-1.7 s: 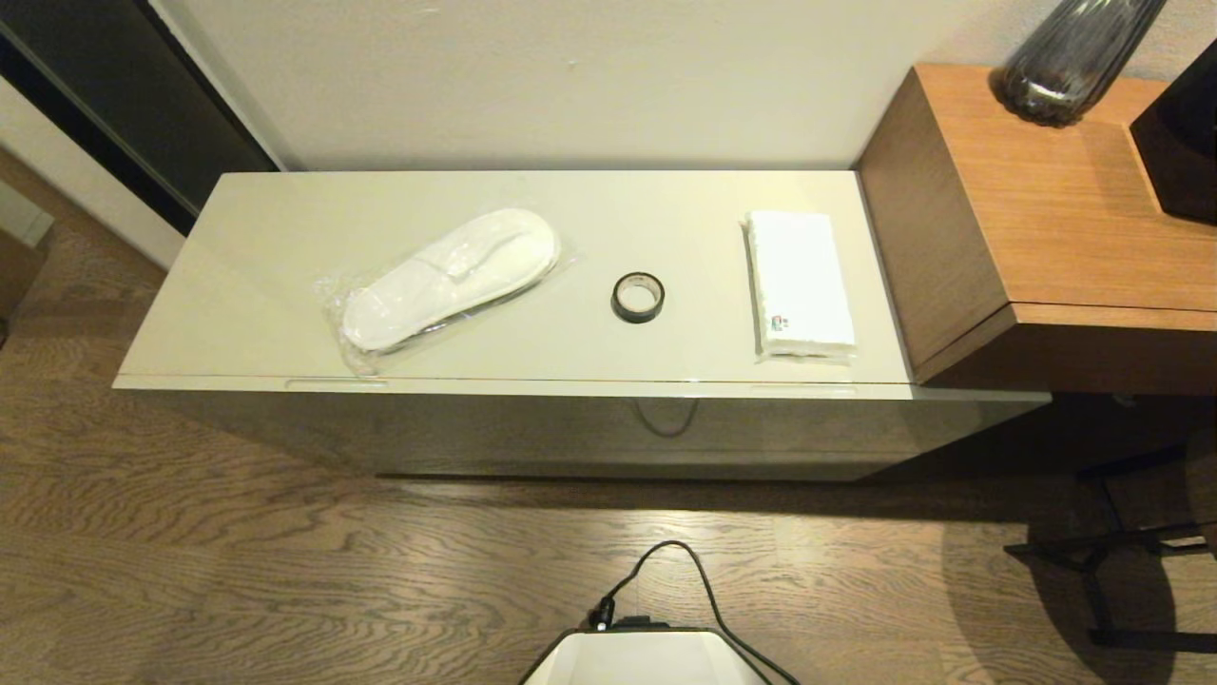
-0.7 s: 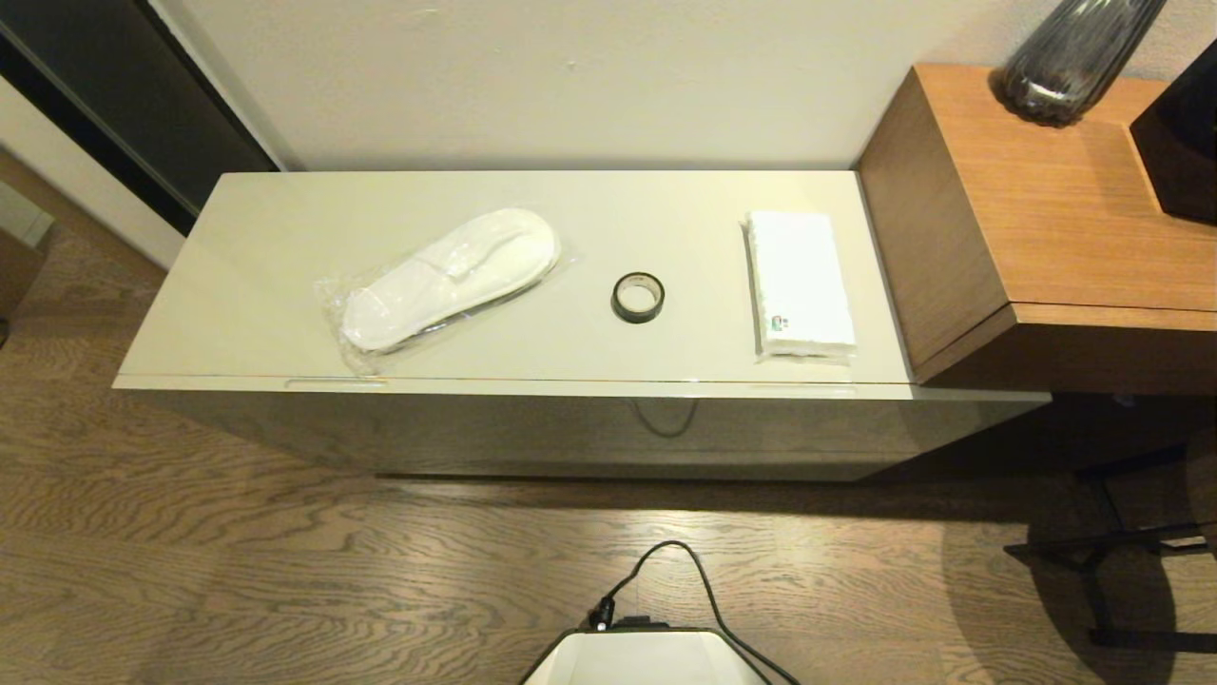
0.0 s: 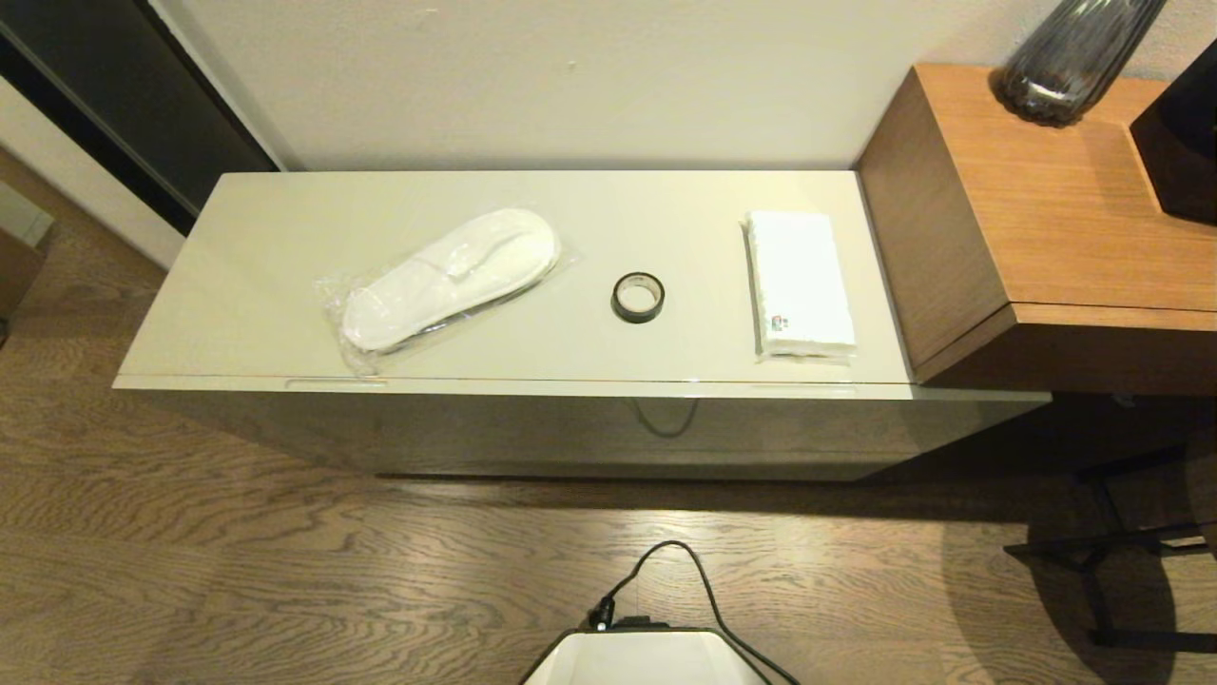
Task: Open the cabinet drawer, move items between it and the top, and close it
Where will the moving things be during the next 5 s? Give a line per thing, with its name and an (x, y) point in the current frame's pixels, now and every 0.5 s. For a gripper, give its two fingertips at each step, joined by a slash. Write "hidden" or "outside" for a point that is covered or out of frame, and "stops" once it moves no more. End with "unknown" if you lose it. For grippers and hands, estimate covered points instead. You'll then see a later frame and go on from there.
robot's right gripper: outside outside outside outside outside (1059, 472)/(1062, 473) (872, 430)/(874, 431) (845, 443)/(848, 444) (836, 448)/(838, 448) (797, 396)/(799, 397) (786, 377)/(788, 378)

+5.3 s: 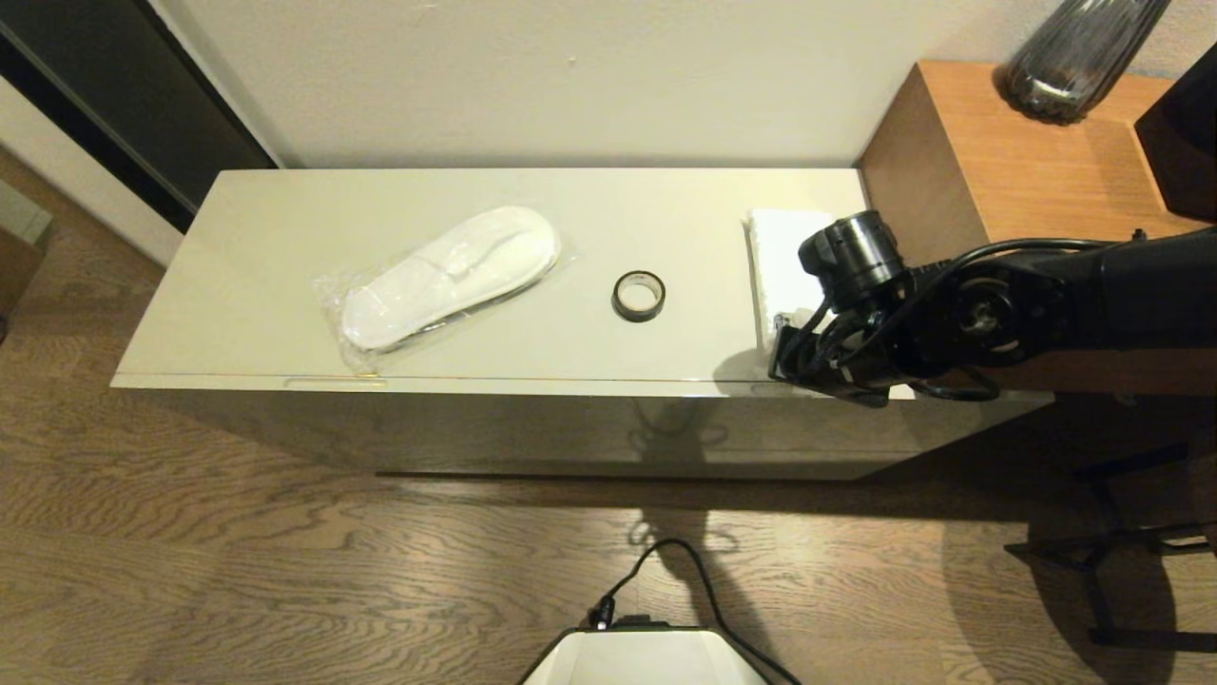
glossy cream cabinet drawer: (582, 411) (582, 411) (582, 416) (581, 432) (580, 454) (580, 483) (580, 505) (580, 511) (579, 529) stops
robot's right gripper: (785, 370)/(787, 370) (787, 376)/(789, 377) (796, 406)/(799, 407) (812, 470)/(814, 471) (887, 565)/(890, 566) (938, 558)/(941, 559) (873, 529)/(876, 531) (870, 619)/(873, 620) (901, 673)/(904, 675) (928, 591)/(932, 593) (881, 268)/(884, 269)

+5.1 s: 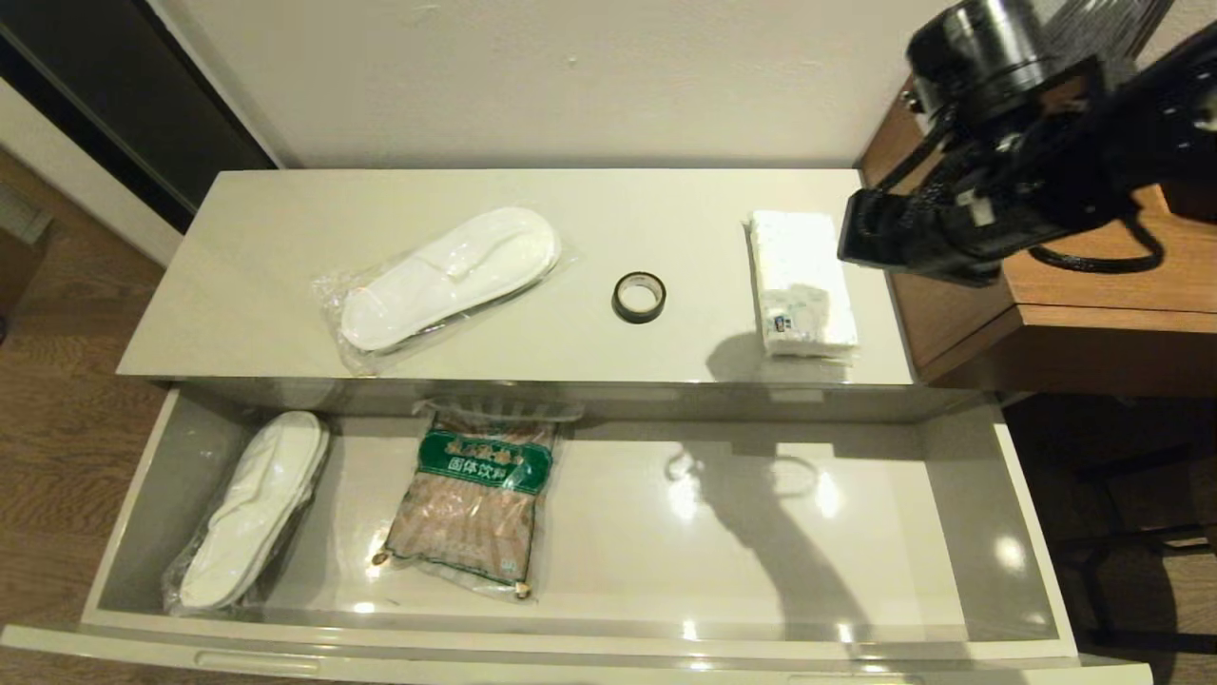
white tissue pack: (801, 284) (801, 284) (801, 284) (801, 285) (804, 288) (806, 291) (845, 350) (876, 470) (907, 590) (875, 529) (854, 499)
robot's right gripper: (860, 256)/(863, 256) (796, 278)/(851, 284) (777, 281)/(856, 291) (764, 295)/(850, 306) (754, 325)/(836, 336) (781, 337)/(826, 344) (861, 423)/(917, 426) (979, 677)/(1045, 683) (885, 657)/(942, 667) (810, 556)/(858, 568) (821, 538)/(867, 551)

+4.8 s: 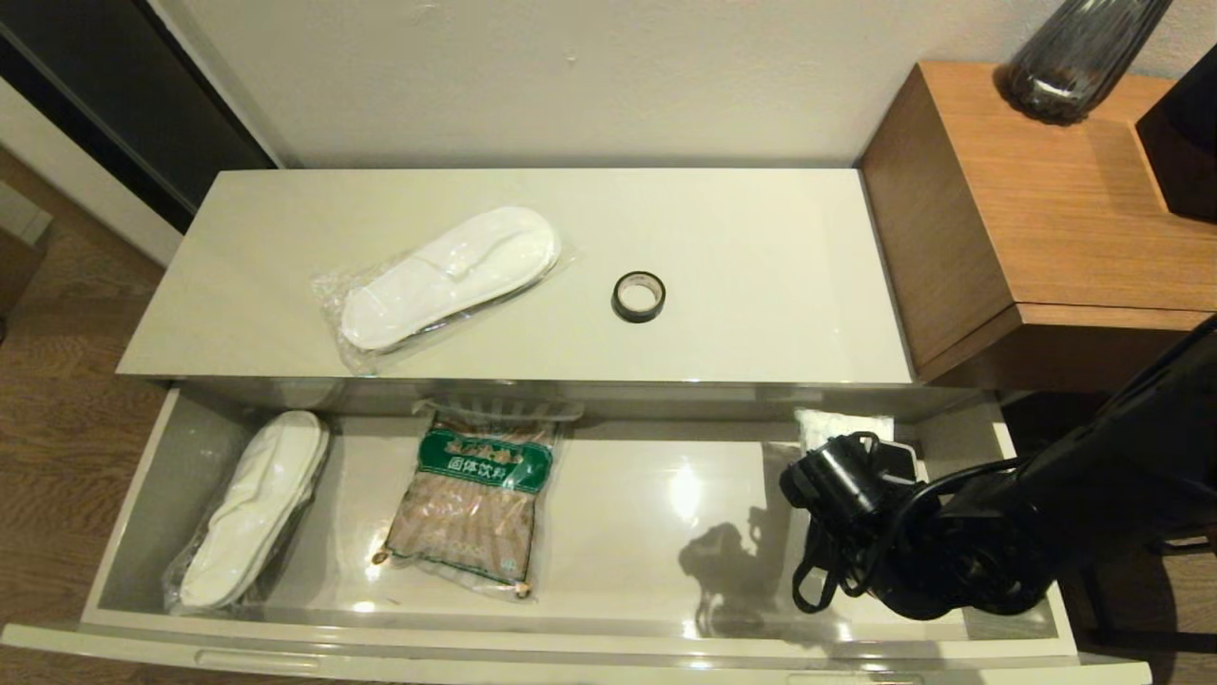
white tissue pack: (856, 493) (851, 507) (838, 524) (820, 538) stops
robot's right gripper: (820, 538)/(867, 550) (822, 552)/(868, 564) (811, 564)/(856, 575) (808, 566)/(881, 584) (838, 541)/(941, 561) (1011, 558)/(1169, 583) (1100, 528)/outside outside outside stops

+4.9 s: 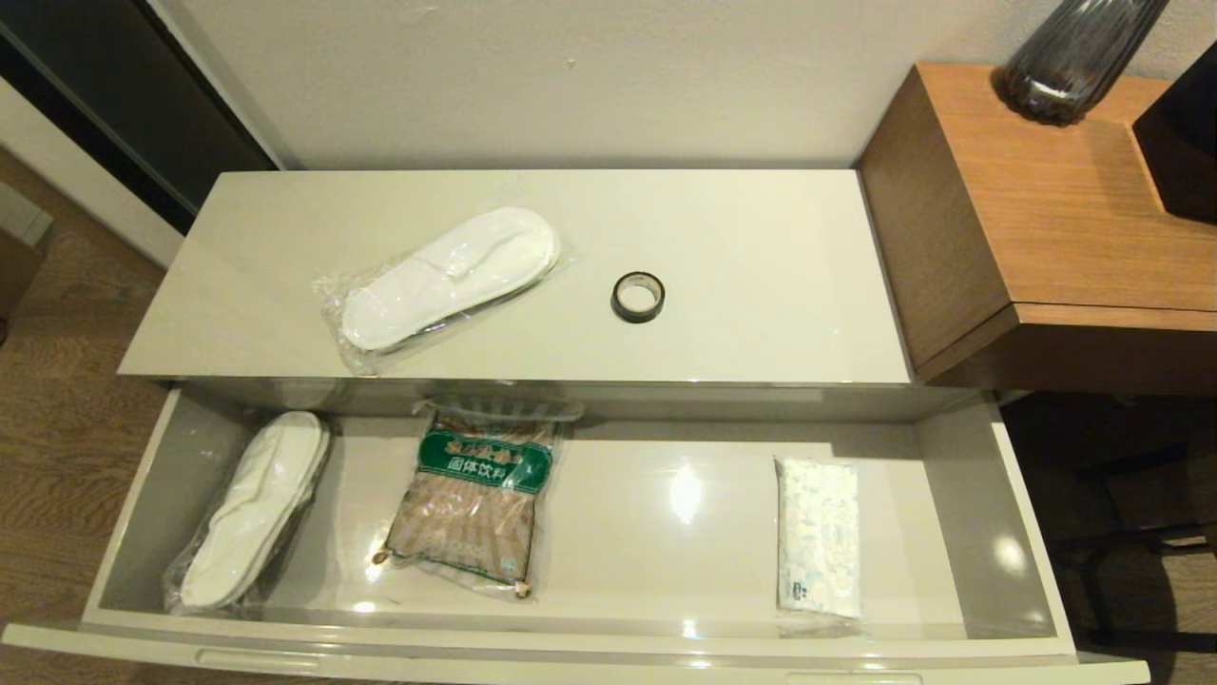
robot's right gripper: outside outside (878, 311)/(881, 312) (671, 317)/(673, 317) (654, 316)/(657, 316) (648, 300)/(675, 299) (608, 293)/(675, 291) (604, 302)/(680, 296) (598, 300)/(678, 292) (594, 303)/(674, 292) (608, 296)/(659, 289)

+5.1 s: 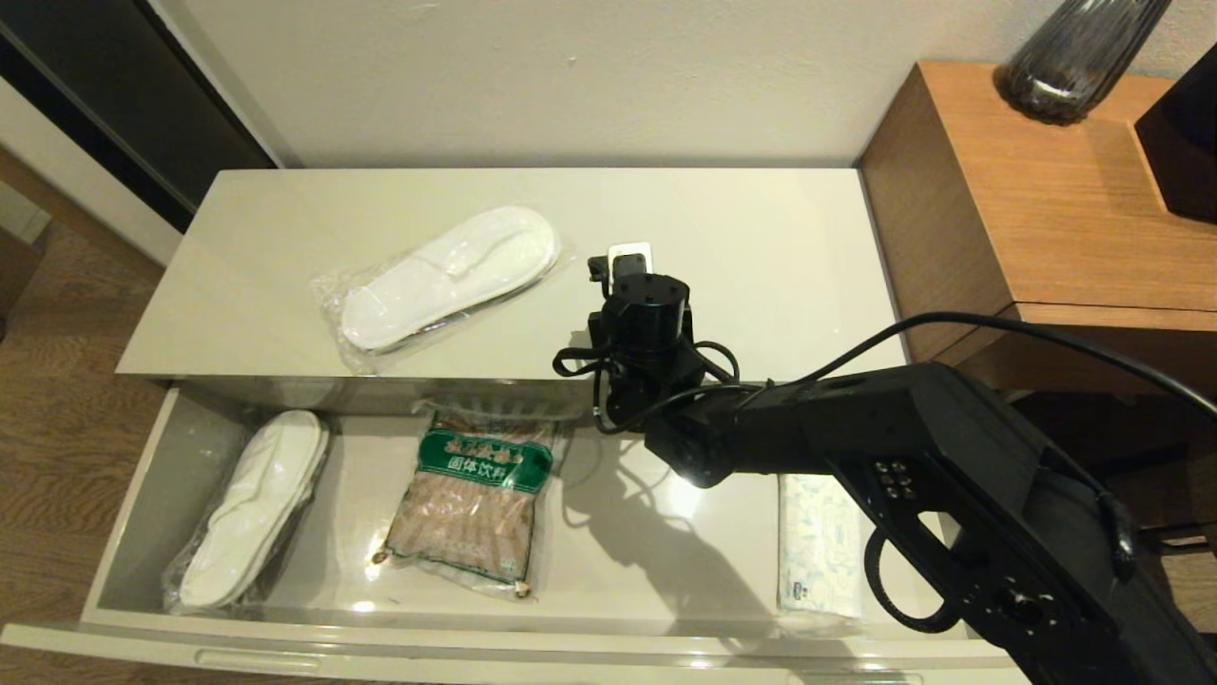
black tape roll: hidden hidden hidden hidden (835, 466) hidden hidden hidden hidden (764, 527) (764, 527)
robot's right gripper: (608, 297)/(658, 290) (618, 280)/(668, 274) (678, 286)/(733, 276) (766, 407)/(824, 387) (802, 517)/(862, 512) (786, 520)/(840, 529) (780, 519)/(829, 528) (775, 516)/(836, 526) (782, 513)/(861, 524) (827, 487)/(930, 505) (1133, 548)/(1196, 558)

